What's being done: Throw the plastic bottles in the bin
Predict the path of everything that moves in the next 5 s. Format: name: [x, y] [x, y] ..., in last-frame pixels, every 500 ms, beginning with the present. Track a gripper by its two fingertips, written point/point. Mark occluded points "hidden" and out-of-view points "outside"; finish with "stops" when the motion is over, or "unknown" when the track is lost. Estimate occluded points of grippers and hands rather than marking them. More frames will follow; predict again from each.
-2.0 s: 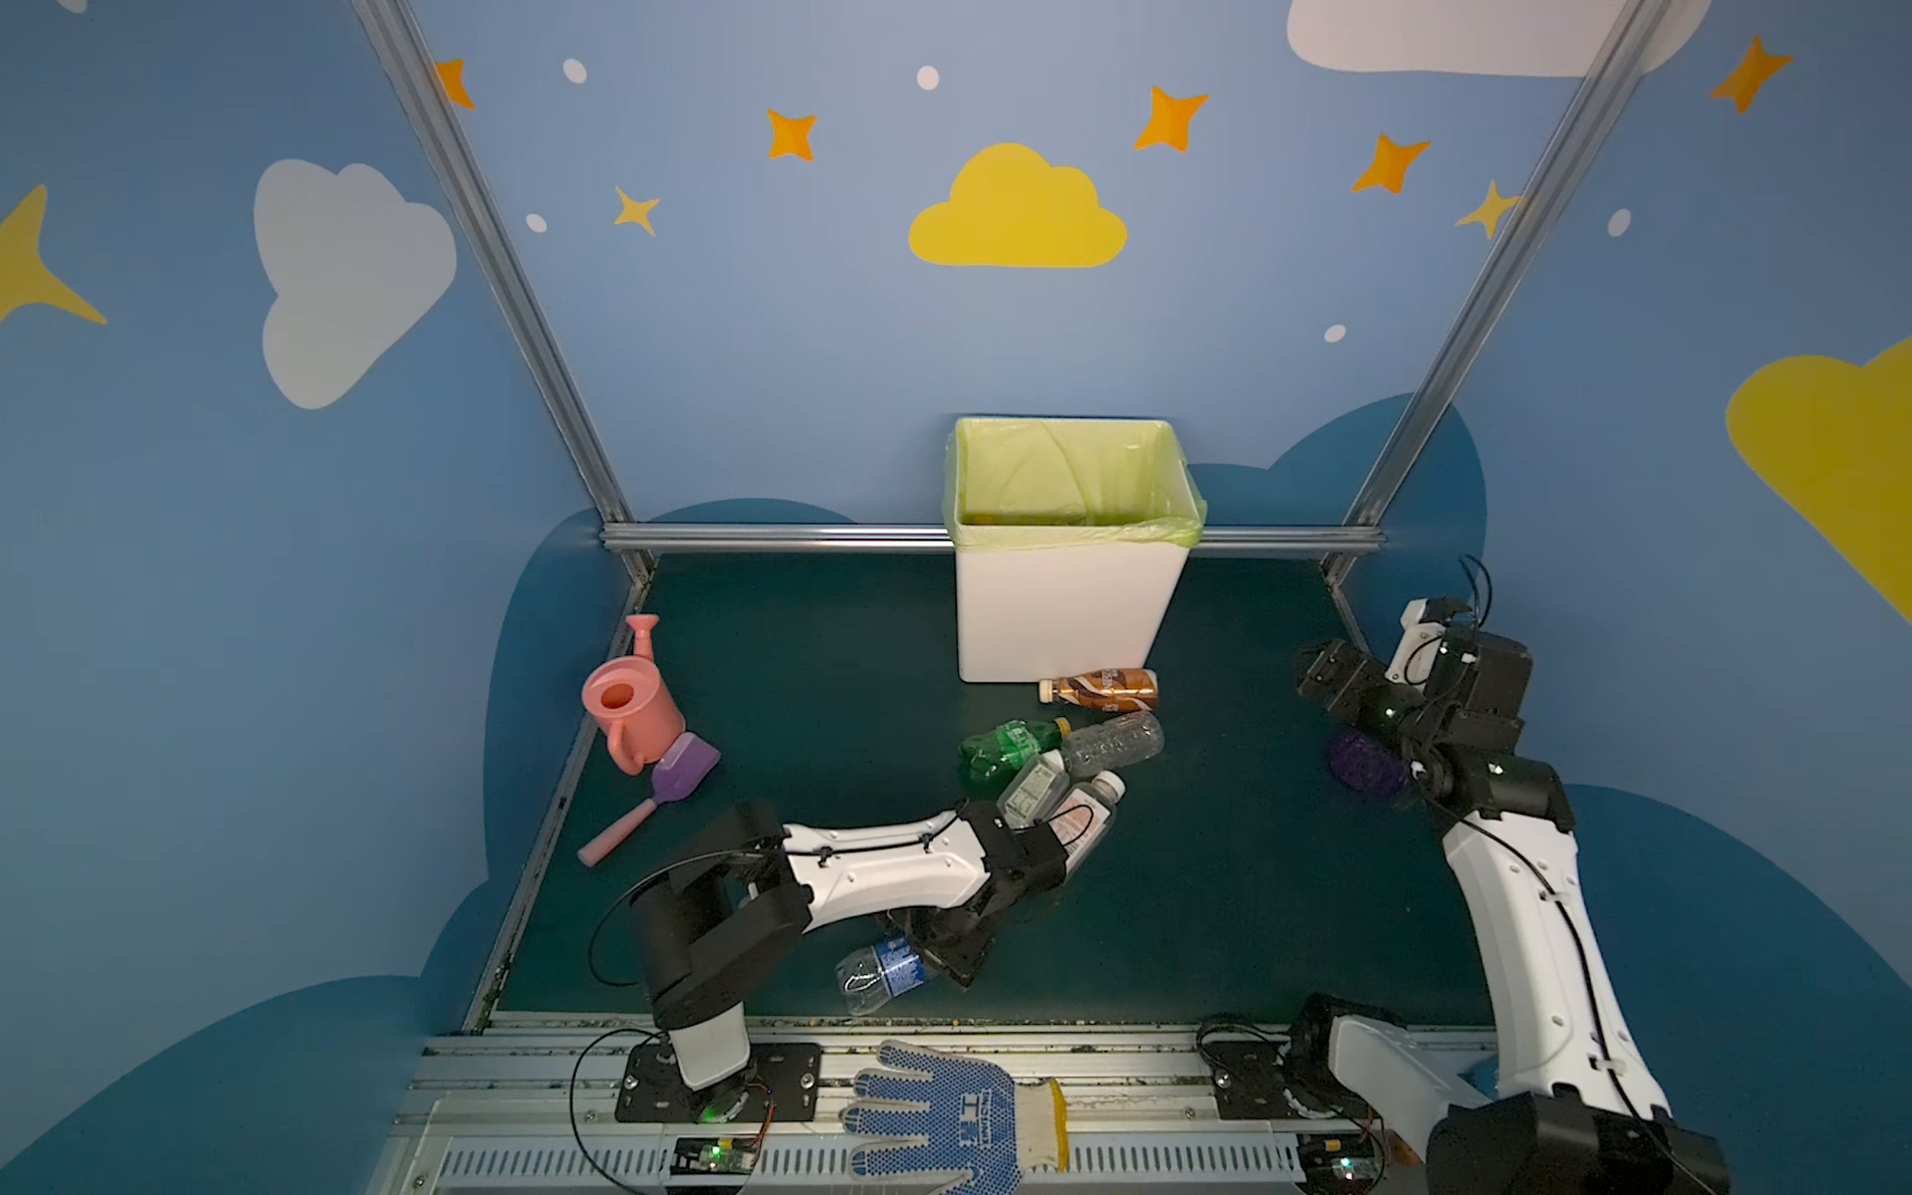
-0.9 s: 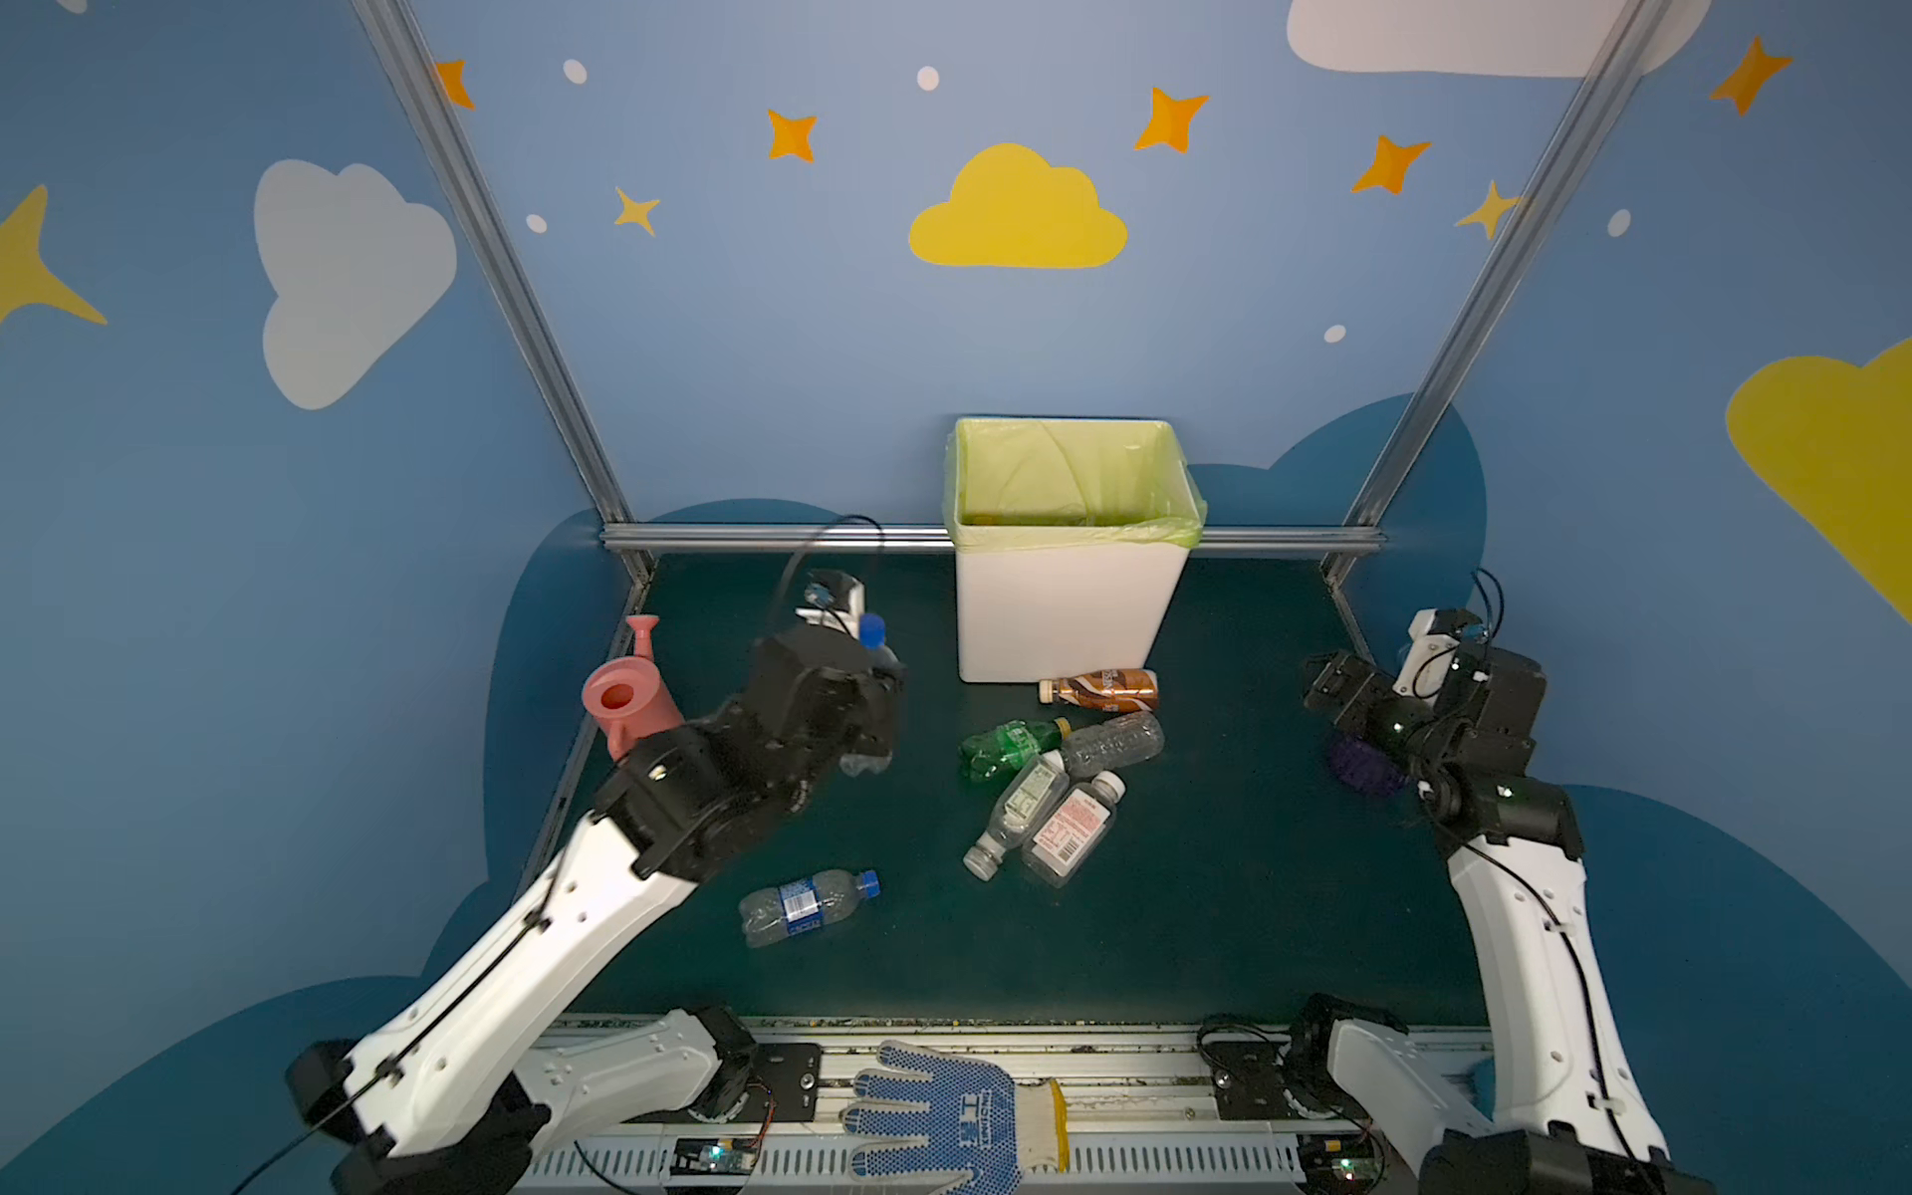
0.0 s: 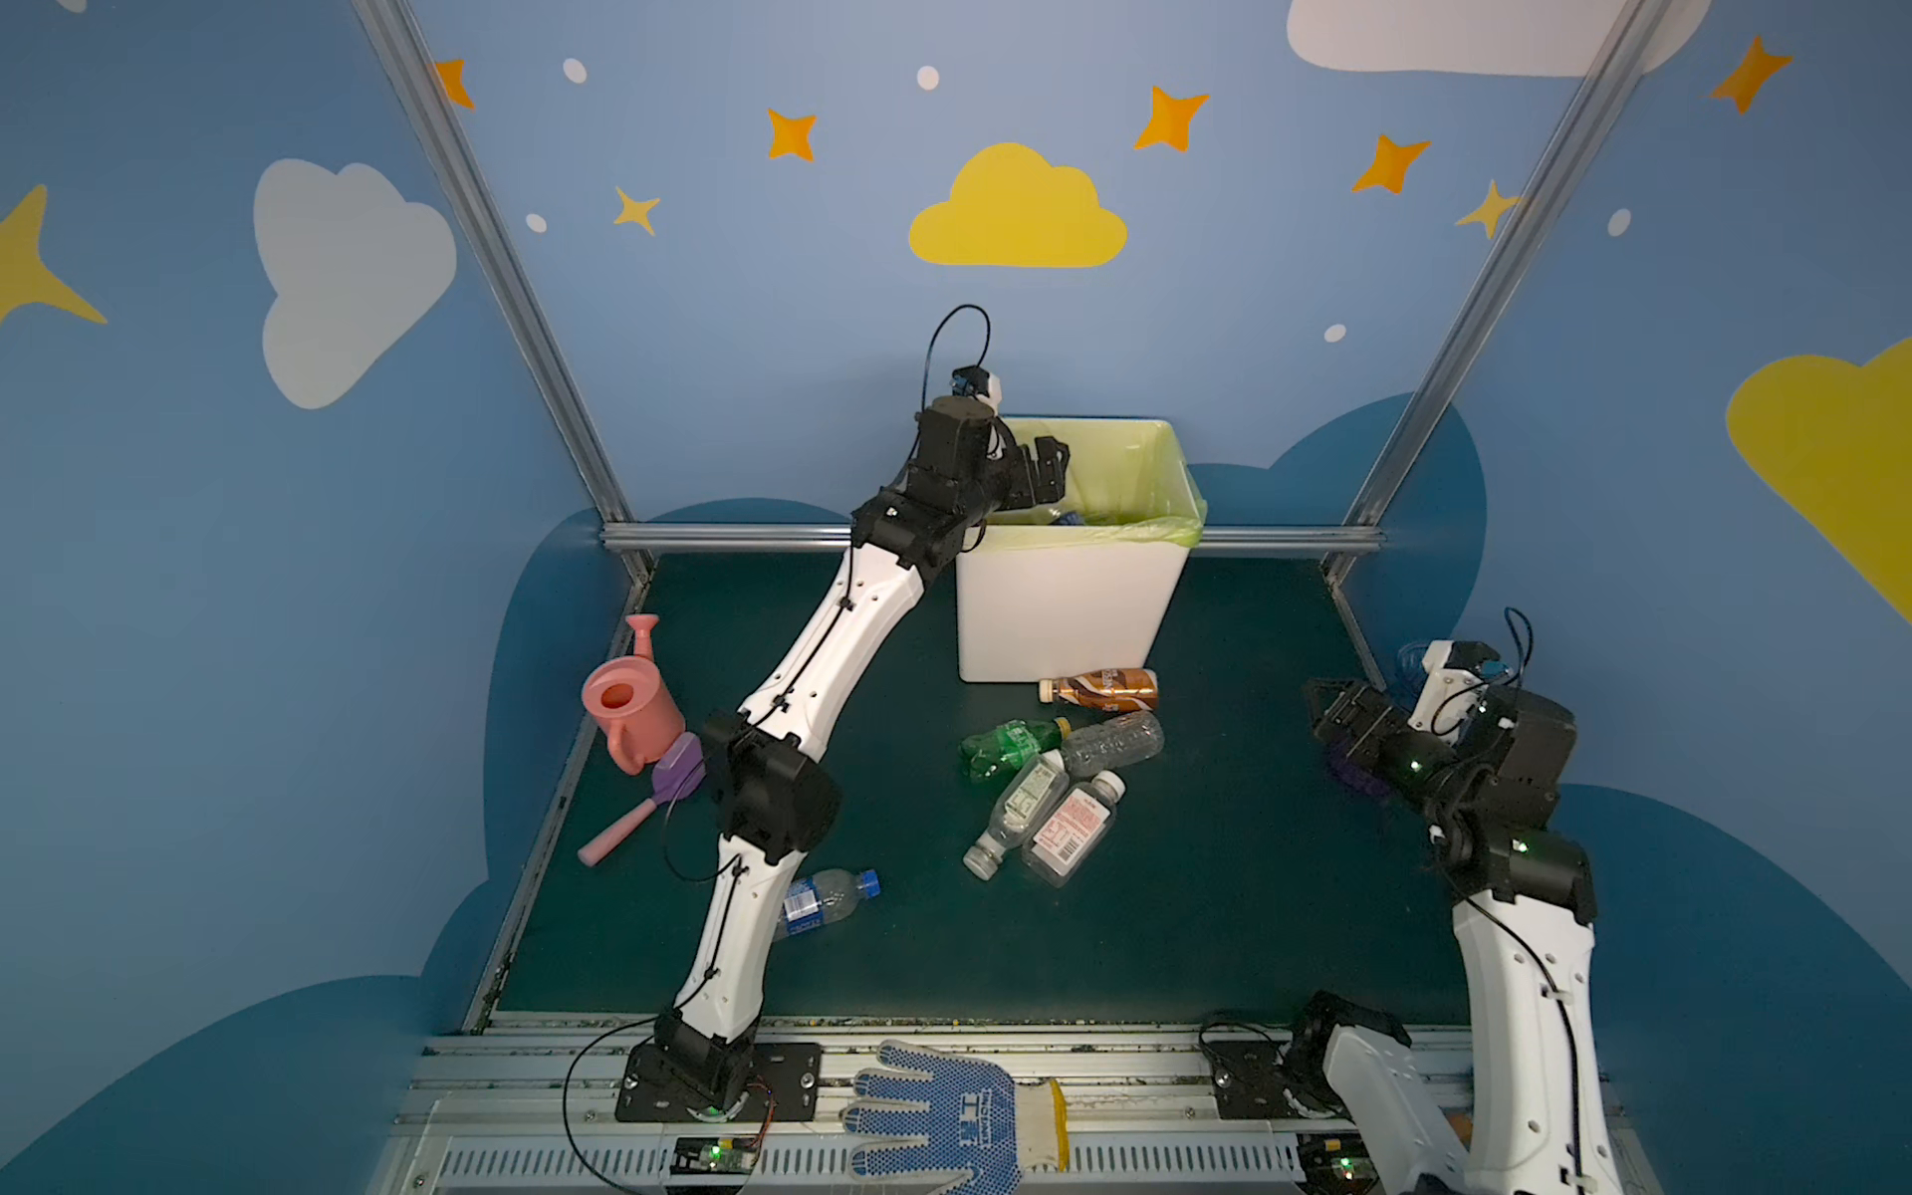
clear bottle with blue cap: [810, 905] [810, 905] [810, 905] [810, 905] [810, 905] [811, 905] [836, 886] [971, 646] [1092, 428] [1037, 517] hidden
left gripper: [1043, 442]/[1067, 451] [944, 400]/[983, 382] [780, 612]/[807, 597] [765, 720]/[792, 720] [723, 687]/[750, 707] [729, 678]/[756, 699] [734, 678]/[758, 702] [770, 678]/[794, 700] [807, 678]/[831, 699] [855, 686]/[878, 699] [956, 748]/[967, 785]
right gripper: [1311, 726]/[1320, 684] [1276, 735]/[1279, 696] [1043, 759]/[1049, 729] [929, 798]/[917, 774] [800, 924]/[805, 867] [794, 932]/[791, 875] [829, 910]/[829, 860] [947, 666]/[983, 630] [1059, 442]/[1125, 419] [1086, 478]/[1111, 464] [1225, 498]/[1224, 451]

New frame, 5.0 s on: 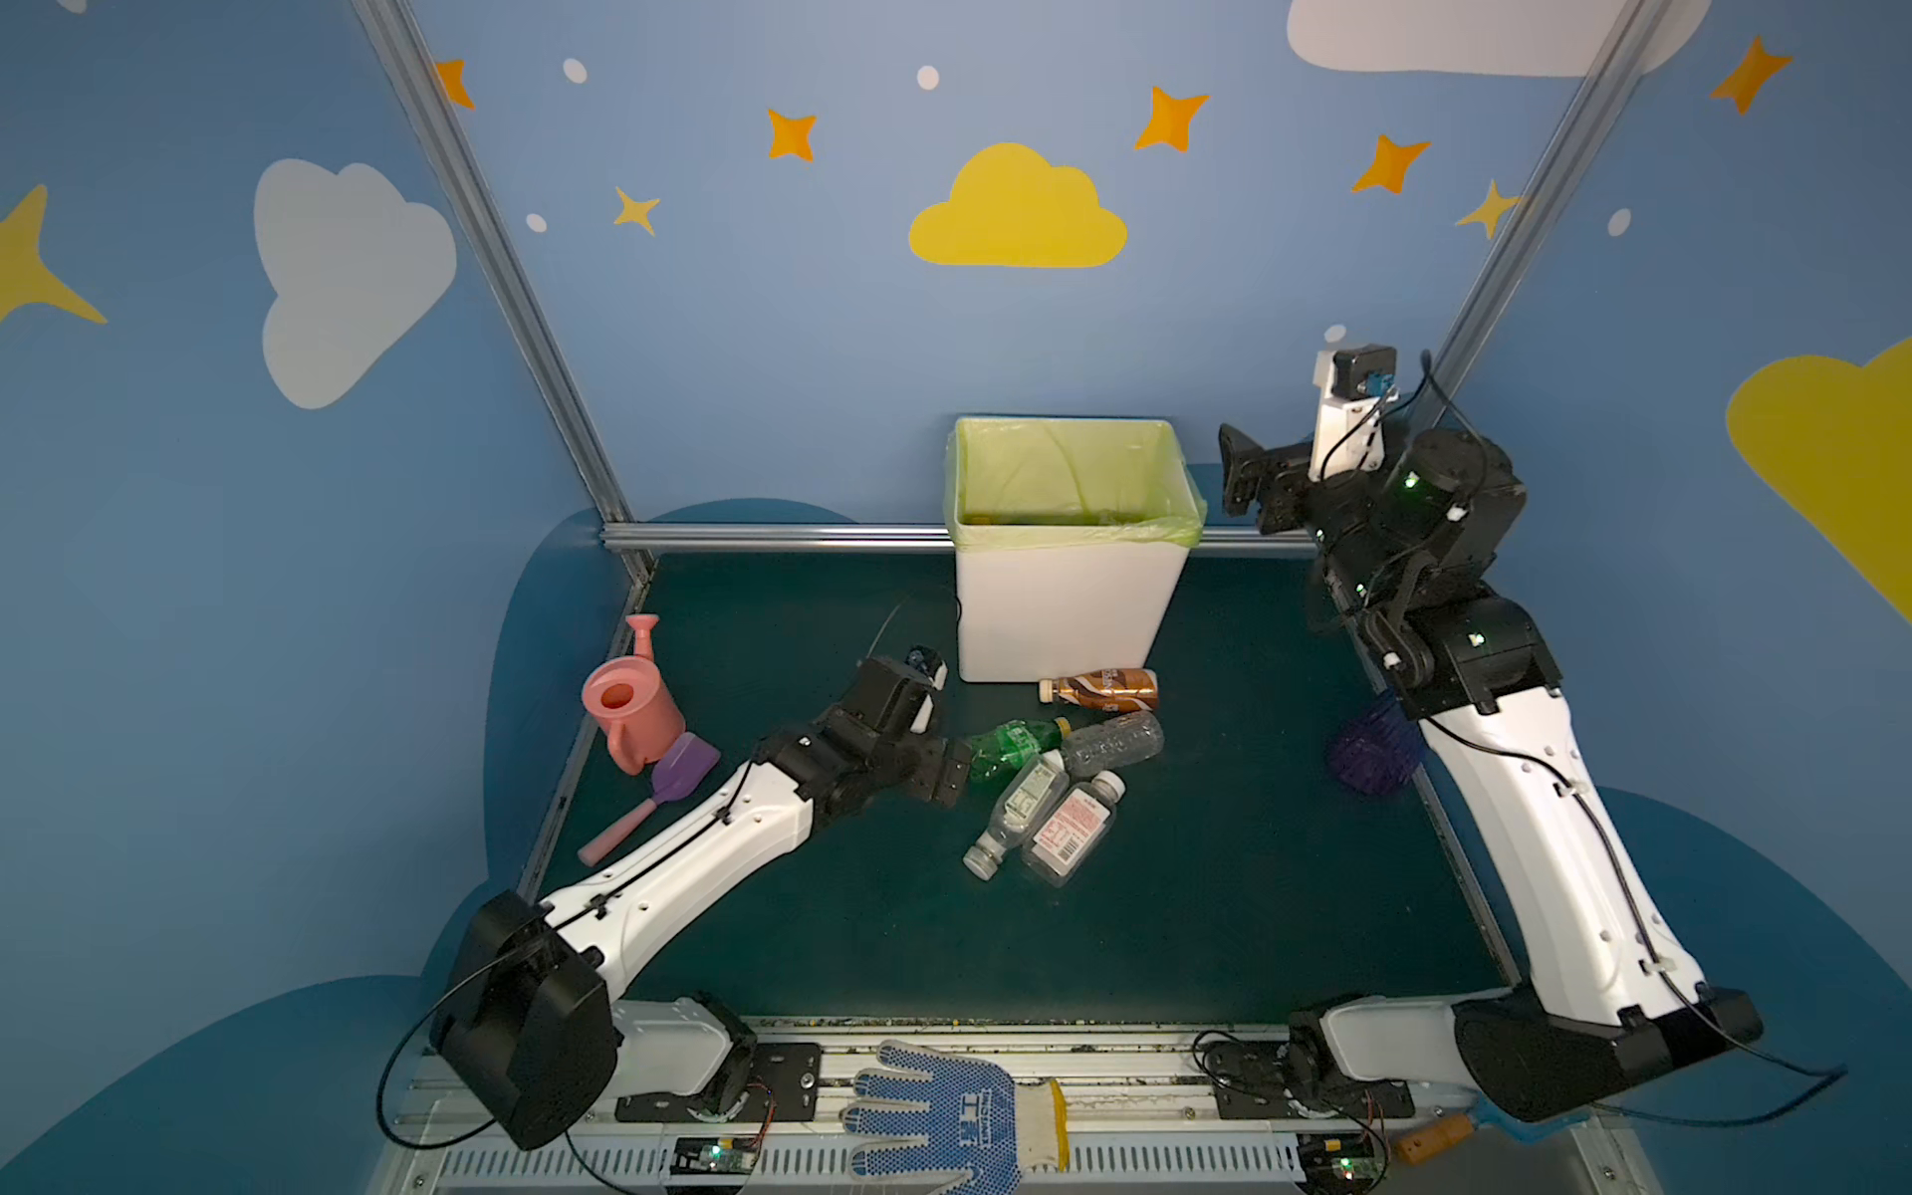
clear bottle with pale green label: [1016, 813] [1016, 813] [1016, 813] [1016, 816] [1013, 816] [1025, 780] [982, 413] [1042, 413] [1076, 515] [1061, 520] hidden
left gripper: [950, 747]/[962, 783] [1011, 763]/[1021, 808] [1014, 777]/[1040, 815] [1016, 786]/[1052, 816] [1010, 789]/[1049, 816] [1019, 756]/[1061, 780] [957, 417]/[1016, 406] [995, 360]/[1039, 354] [1012, 426]/[1051, 416] [941, 642]/[968, 642] [884, 702]/[911, 705]
right gripper: [1225, 478]/[1222, 430] [1229, 708]/[1245, 667] [1221, 766]/[1244, 728] [1216, 801]/[1243, 765] [1216, 801]/[1243, 765] [1216, 801]/[1243, 765] [1220, 790]/[1247, 754] [1222, 782]/[1249, 746] [1188, 795]/[1217, 762] [1093, 795]/[1111, 756] [1056, 797]/[1096, 818]

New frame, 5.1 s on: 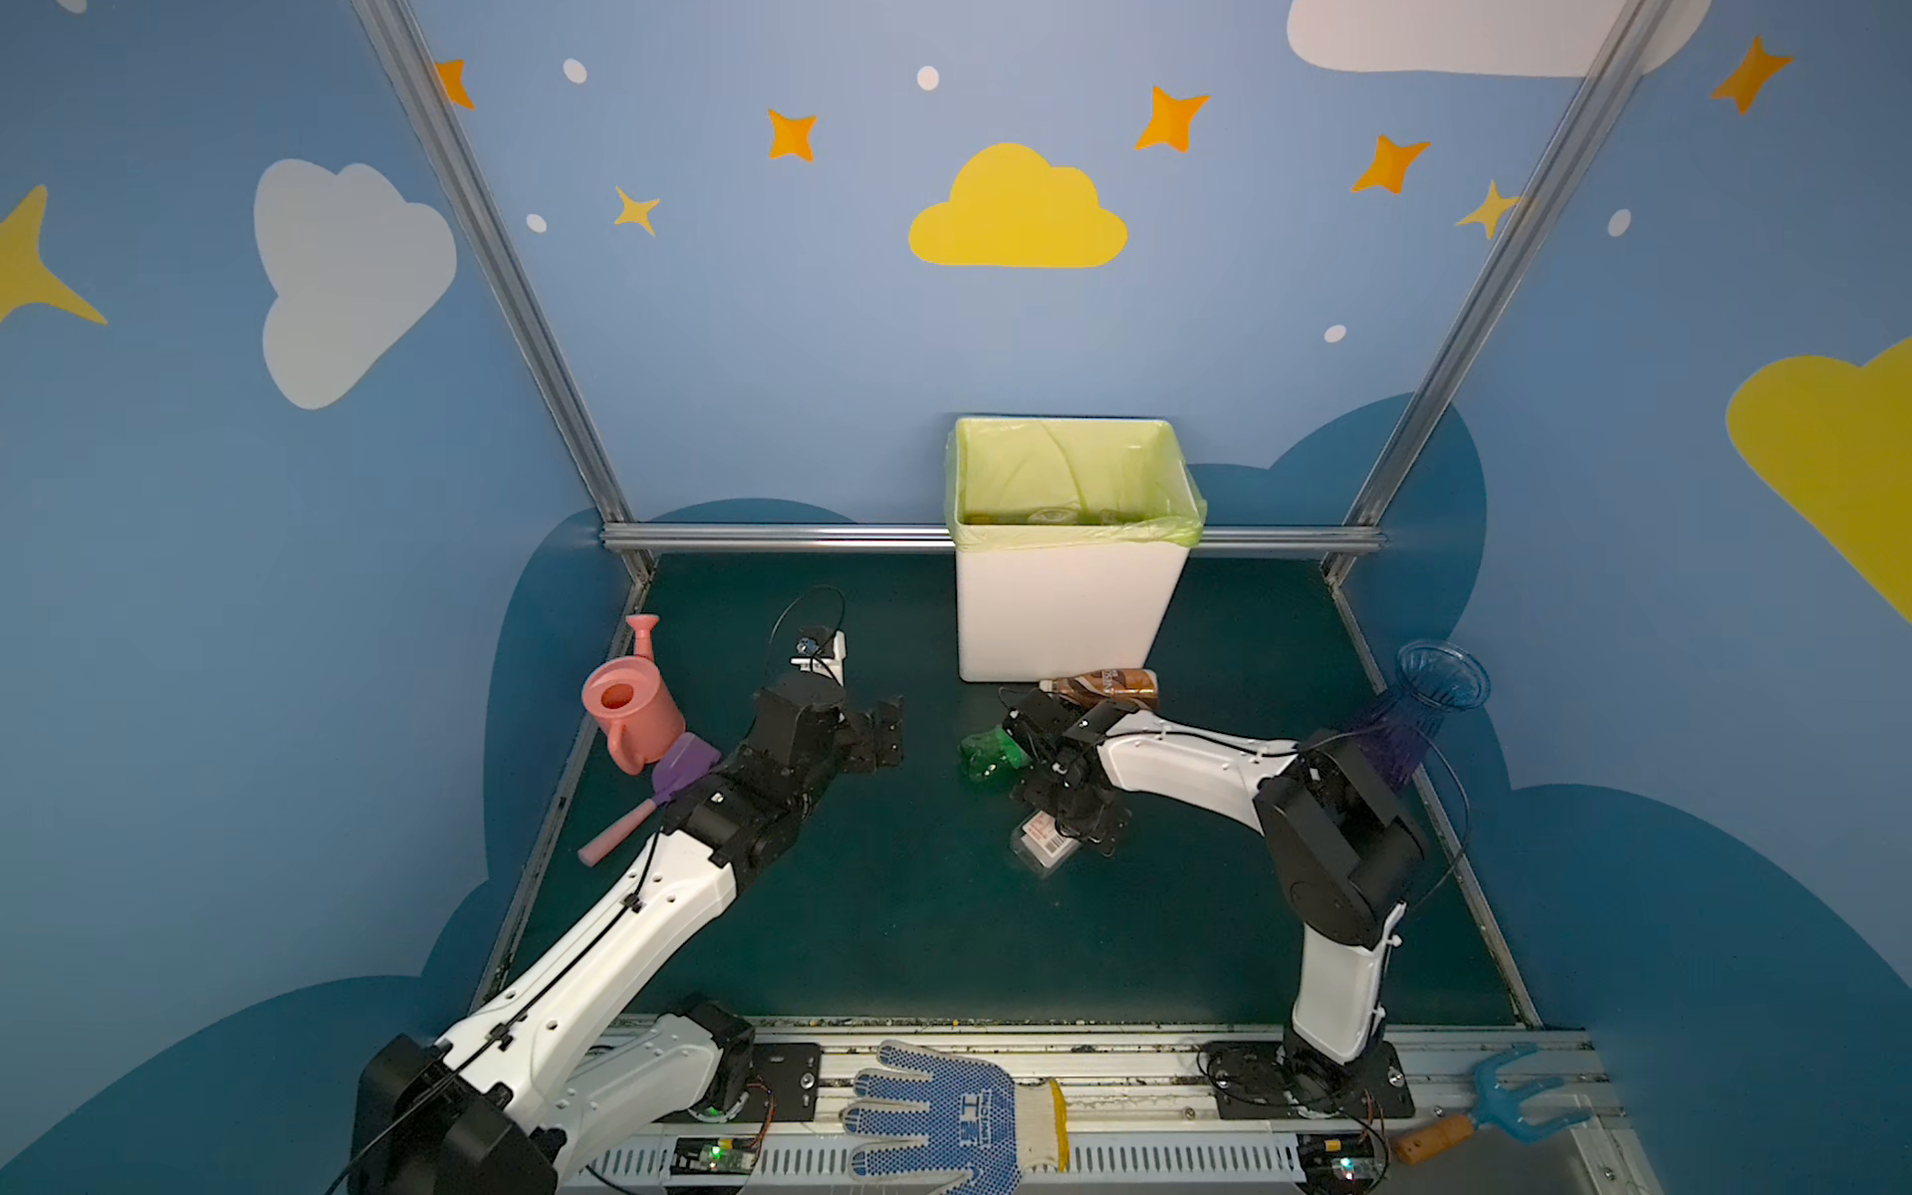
clear bottle with red and white label: [1064, 822] [1077, 791] [1147, 605] [1288, 370] hidden hidden hidden hidden hidden hidden hidden
clear unlabelled bottle with white cap: [1108, 744] [1108, 744] [1108, 744] [1108, 744] [1108, 744] [1111, 747] [1111, 747] [1111, 750] [1122, 736] [1138, 440] [1049, 329]
left gripper: [872, 714]/[899, 717] [879, 714]/[905, 719] [898, 709]/[922, 719] [937, 702]/[958, 719] [977, 726]/[989, 762] [1043, 747]/[1058, 792] [1123, 753]/[1144, 798] [1129, 738]/[1150, 786] [1133, 715]/[1154, 758] [1092, 461]/[1154, 483] [1030, 366]/[1086, 359]
right gripper: [1049, 798]/[1093, 831] [1056, 769]/[1103, 791] [1111, 589]/[1170, 615] [1214, 393]/[1270, 408] [1138, 457]/[1135, 415] [1228, 612]/[1240, 574] [1273, 771]/[1300, 738] [1285, 783]/[1311, 750] [1284, 784]/[1311, 752] [1279, 764]/[1312, 743] [1282, 759]/[1315, 738]

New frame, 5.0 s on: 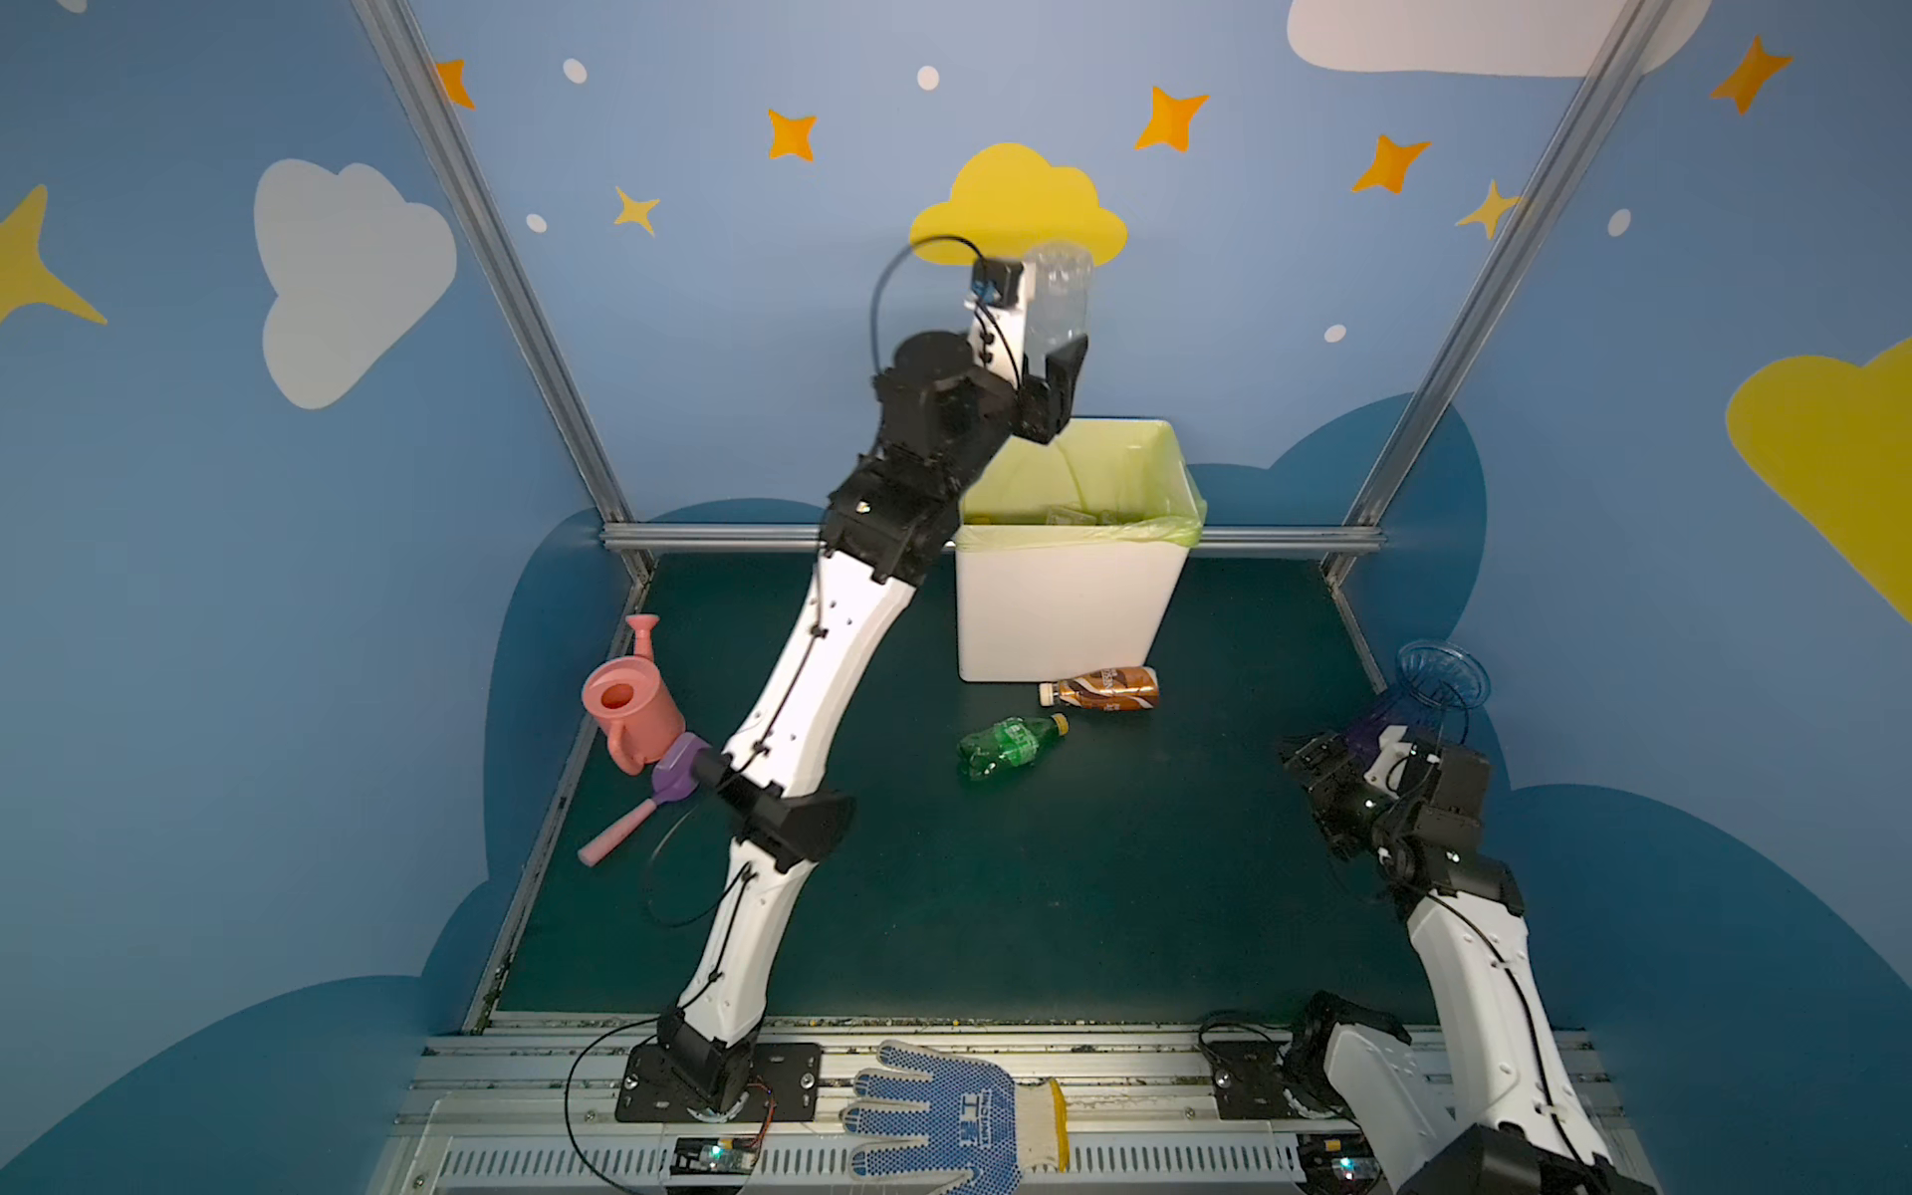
clear unlabelled bottle with white cap: [1049, 329] hidden hidden [1031, 520] stops
brown drink bottle: [1102, 690] [1102, 690] [1102, 690] [1102, 690] [1102, 690] [1102, 690] [1114, 690] [1156, 720] [1195, 626] [1240, 481] [1253, 376]
left gripper: [1025, 350]/[1084, 341] [1056, 497]/[1090, 496] [1049, 550]/[1084, 547] [980, 671]/[1011, 677] [942, 724]/[963, 749] [932, 738]/[950, 768] [932, 741]/[950, 771] [929, 741]/[947, 771] [938, 741]/[955, 775] [951, 741]/[965, 781] [965, 742]/[977, 787]
right gripper: [1282, 759]/[1314, 738] [1258, 758]/[1289, 736] [1207, 750]/[1237, 726] [1157, 714]/[1179, 684] [1135, 714]/[1133, 672] [1129, 714]/[1123, 669] [1138, 711]/[1132, 669] [1180, 732]/[1171, 693] [1214, 629]/[1200, 587] [1249, 489]/[1244, 434] [1266, 379]/[1267, 316]

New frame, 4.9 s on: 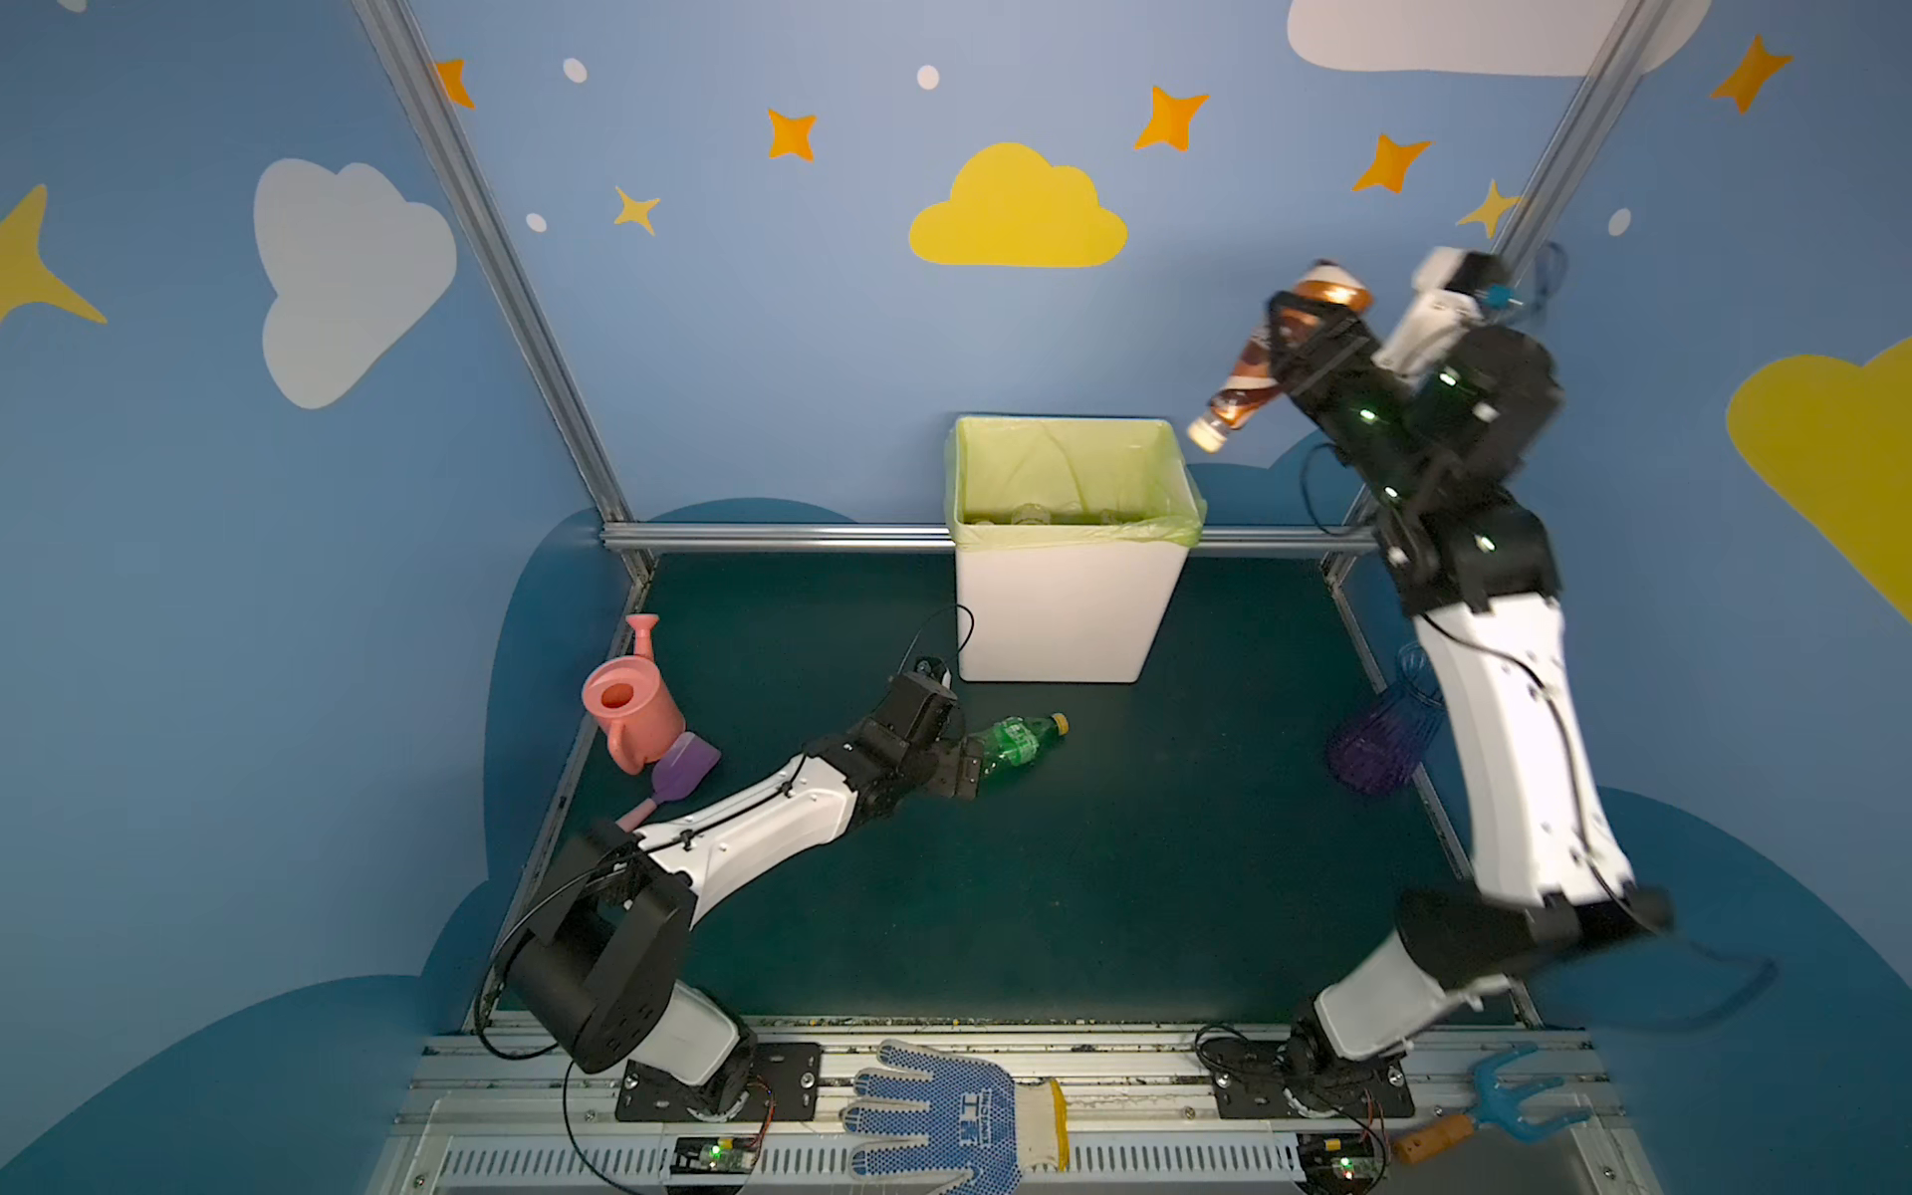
brown drink bottle: [1279, 356] [1090, 505] stops
green bottle with yellow cap: [1010, 747] [1010, 747] [1013, 747] [1015, 747] [1023, 734] [1048, 685] [930, 364] [1072, 502] [1072, 511] [1065, 516] [1058, 520]
left gripper: [962, 741]/[974, 786] [983, 750]/[998, 795] [1007, 744]/[1034, 786] [1012, 736]/[1044, 778] [1012, 720]/[1042, 758] [1021, 675]/[1050, 709] [892, 387]/[966, 399] [1037, 445]/[1072, 454] [928, 548]/[962, 558] [809, 662]/[841, 670] [690, 777]/[720, 783]
right gripper: [1279, 367]/[1282, 302] [1186, 454]/[1171, 409] [1264, 586]/[1279, 547] [1272, 725]/[1300, 694] [1273, 761]/[1303, 737] [1273, 756]/[1305, 735] [1270, 753]/[1306, 732] [1288, 756]/[1318, 735] [1279, 767]/[1304, 740] [1265, 776]/[1285, 747] [1252, 786]/[1267, 753]

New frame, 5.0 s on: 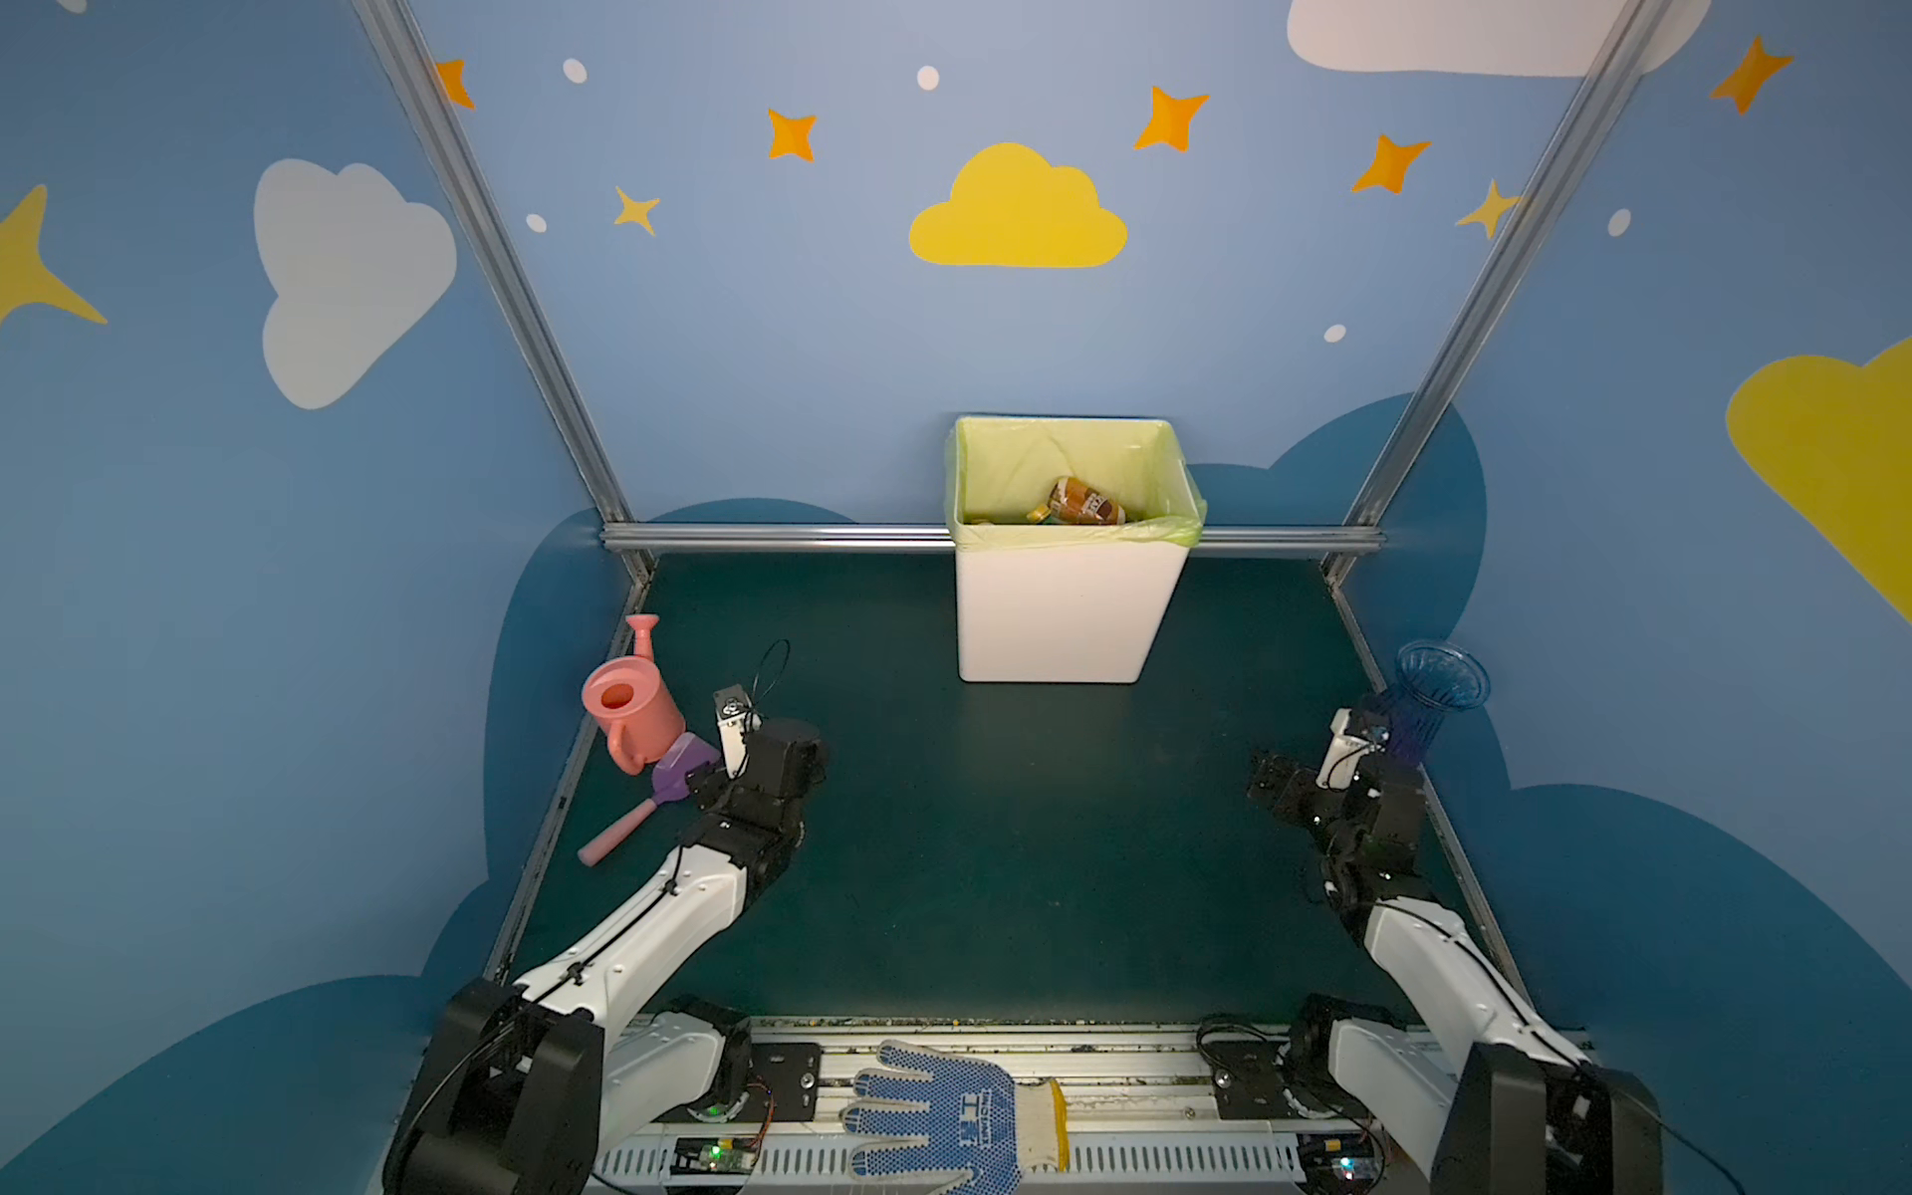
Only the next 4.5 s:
left gripper: [690, 777]/[720, 783] [660, 782]/[689, 796] [648, 788]/[674, 806] [768, 729]/[795, 753] stops
right gripper: [1252, 786]/[1267, 753] [1204, 775]/[1204, 739] stops

